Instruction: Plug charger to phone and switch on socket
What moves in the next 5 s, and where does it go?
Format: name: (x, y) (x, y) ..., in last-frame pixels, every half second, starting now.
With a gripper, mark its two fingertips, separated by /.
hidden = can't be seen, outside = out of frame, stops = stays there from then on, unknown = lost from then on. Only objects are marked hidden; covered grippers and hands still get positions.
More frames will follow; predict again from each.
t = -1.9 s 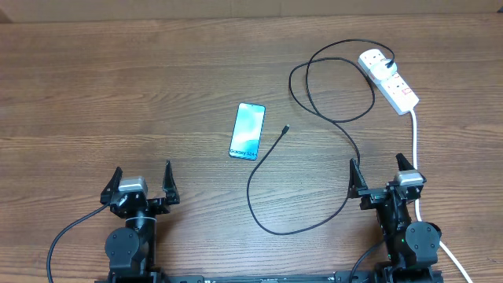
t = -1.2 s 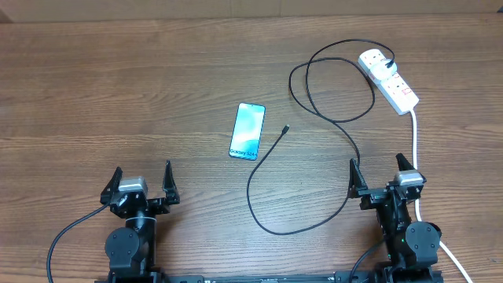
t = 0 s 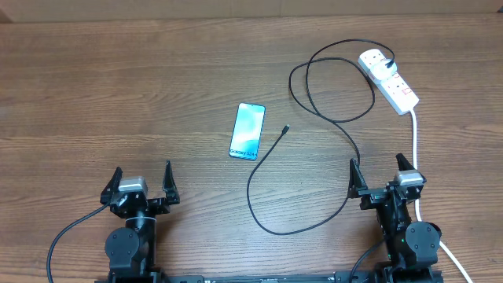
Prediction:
robot's left gripper: (122, 169)/(165, 164) (157, 165)/(190, 168) (142, 155)/(162, 183) (115, 135)/(158, 133) (165, 116)/(204, 111) (185, 123)/(230, 120) (205, 123)/(245, 119) (222, 122)/(260, 125) (228, 121)/(264, 123) (229, 126)/(264, 128) (231, 125)/(265, 128)

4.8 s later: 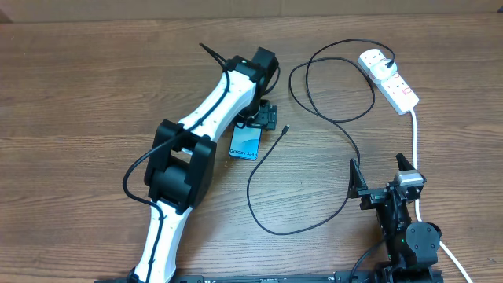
blue-screen smartphone: (248, 131) (248, 131) (248, 131) (248, 131) (248, 131) (248, 131) (248, 131) (248, 131) (248, 131) (248, 131) (255, 124)
robot's left gripper: (231, 125)/(265, 128) (231, 124)/(265, 127) (230, 128)/(264, 131) (228, 131)/(262, 133) (229, 131)/(263, 134) (232, 134)/(261, 137) (232, 135)/(261, 137) (233, 135)/(261, 138) (235, 135)/(259, 138) (234, 135)/(259, 138) (241, 136)/(266, 137)

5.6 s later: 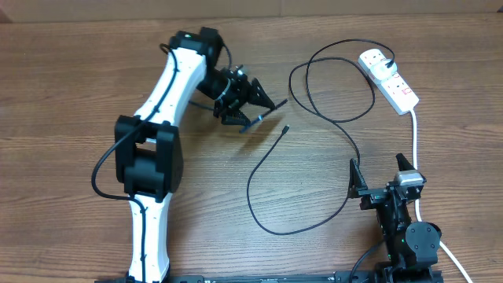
blue-screen smartphone: (263, 116) (265, 110) (284, 130) (303, 151) (306, 154) stops
robot's left gripper: (253, 122)/(271, 107) (256, 117)/(271, 99) (256, 118)/(271, 100) (257, 117)/(272, 98) (254, 124)/(276, 110) (265, 138)/(299, 140) (283, 134)/(320, 139) (289, 134)/(326, 139) (289, 140)/(325, 145) (292, 148)/(326, 154) (292, 152)/(322, 157)
robot's right gripper: (354, 160)/(397, 154) (354, 160)/(397, 154) (354, 160)/(397, 154) (342, 167)/(370, 152) (342, 145)/(375, 151) (372, 122)/(408, 139) (429, 121)/(459, 150) stops

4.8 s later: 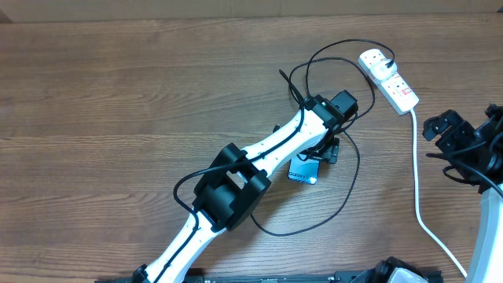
blue-screen smartphone: (306, 154) (306, 154) (301, 153) (296, 139) (293, 119) (292, 91) (283, 76) (279, 74) (278, 73) (282, 76) (287, 80)
robot's left gripper: (291, 151)/(323, 157) (292, 152)/(319, 157) (289, 153)/(312, 157) (279, 144)/(302, 142) (286, 126)/(307, 114) (285, 95)/(294, 72) (281, 87)/(286, 62) (275, 85)/(280, 57) (275, 85)/(280, 57) (275, 85)/(280, 58) (284, 94)/(291, 68)
robot's right gripper: (427, 124)/(458, 153) (427, 124)/(458, 154) (427, 124)/(458, 154) (427, 124)/(457, 154) (420, 125)/(448, 155) (346, 125)/(373, 138) (289, 112)/(325, 108) (310, 93)/(352, 100) (297, 91)/(337, 95) (268, 94)/(303, 91) (266, 92)/(301, 92)

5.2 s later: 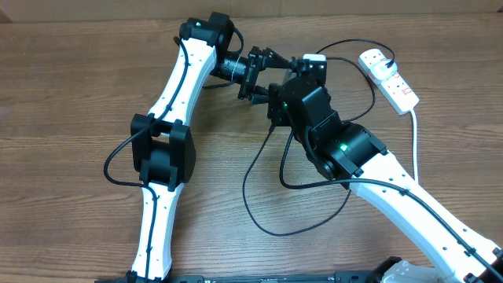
blue-screen smartphone: (289, 81) (289, 80) (290, 78) (292, 78) (288, 82) (277, 84) (262, 85) (247, 86) (205, 89) (179, 91) (178, 91)
robot's left gripper: (286, 95)/(294, 70) (286, 95)/(294, 70) (285, 93)/(293, 67) (286, 90)/(294, 62) (288, 84)/(294, 61) (289, 77)/(292, 68) (291, 71)/(291, 71) (259, 78)/(259, 78) (190, 74)/(190, 74) (175, 79)/(175, 79) (175, 80)/(175, 80)
robot's right gripper: (275, 89)/(300, 90) (285, 91)/(294, 92) (292, 91)/(293, 91) (299, 88)/(299, 88) (287, 93)/(287, 93) (286, 90)/(286, 90) (281, 71)/(283, 100) (279, 86)/(314, 101) (286, 87)/(314, 100) (273, 127)/(289, 135) (266, 133)/(279, 139)

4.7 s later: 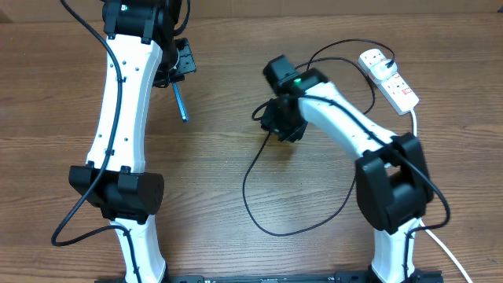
blue-screen smartphone: (178, 91) (178, 91) (179, 91) (186, 87) (206, 62) (209, 40) (215, 54) (215, 63) stops
black charger cable plug: (272, 128) hidden hidden hidden hidden (236, 111) (233, 115) (231, 117) (228, 119) stops
robot's left gripper: (175, 79)/(175, 79) (175, 80)/(175, 80) (175, 80)/(175, 79) (177, 79)/(177, 79) (206, 39)/(206, 39) (216, 28)/(216, 28) (219, 45)/(219, 45) (219, 54)/(219, 54) stops
robot's right gripper: (269, 131)/(282, 136) (267, 134)/(279, 140) (272, 137)/(277, 139) (272, 139)/(272, 139) (258, 124)/(258, 124) (235, 127)/(235, 127) (232, 132)/(232, 132) (230, 135)/(230, 135) (227, 136)/(227, 136) stops

